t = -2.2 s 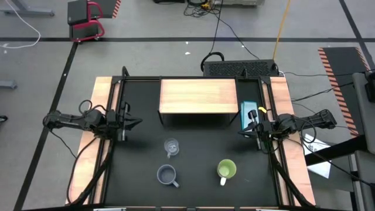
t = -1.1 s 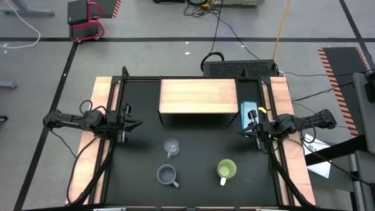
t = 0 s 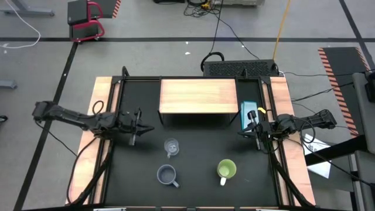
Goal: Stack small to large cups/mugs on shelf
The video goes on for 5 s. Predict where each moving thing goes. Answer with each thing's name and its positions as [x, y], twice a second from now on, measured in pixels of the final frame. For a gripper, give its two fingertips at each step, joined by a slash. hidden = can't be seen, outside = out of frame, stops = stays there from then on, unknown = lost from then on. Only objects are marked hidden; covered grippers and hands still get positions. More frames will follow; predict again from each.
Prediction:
left gripper: [155, 128]/[155, 129] [162, 134]/[162, 135] [164, 135]/[164, 136] [167, 134]/[167, 136] [173, 138]/[173, 140] [176, 140]/[176, 142] stops

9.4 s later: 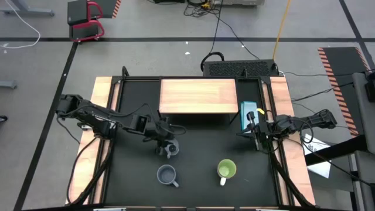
left gripper: [175, 138]/[173, 144] [173, 139]/[166, 143] [173, 139]/[163, 144] [172, 141]/[161, 145] [171, 141]/[160, 146] [171, 142]/[160, 147] [171, 144]/[161, 148] [172, 145]/[162, 149] stops

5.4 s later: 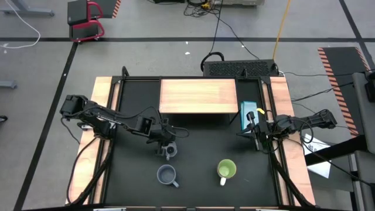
clear plastic cup: [169, 149] [170, 149] [170, 149] [171, 147] [170, 146] [170, 146] [170, 146] [171, 143] [173, 141] stops
left gripper: [167, 148]/[163, 149] [165, 148]/[163, 149] [165, 147]/[163, 148] [165, 145]/[163, 146] [164, 144]/[162, 145] [164, 144]/[162, 145] [164, 143]/[162, 144] [165, 141]/[163, 142] [166, 138]/[164, 139] stops

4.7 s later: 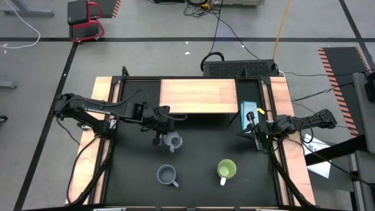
clear plastic cup: [173, 140] [171, 139] [171, 132] [169, 123] [169, 113] [170, 107] [171, 104] [170, 101] [168, 102] stops
left gripper: [166, 137]/[164, 138] [164, 137]/[162, 138] [164, 130]/[162, 131] [162, 121]/[161, 122] [162, 110]/[161, 111] [163, 104]/[161, 106] [164, 101]/[162, 103] [163, 98]/[161, 99] [162, 99]/[160, 100] stops

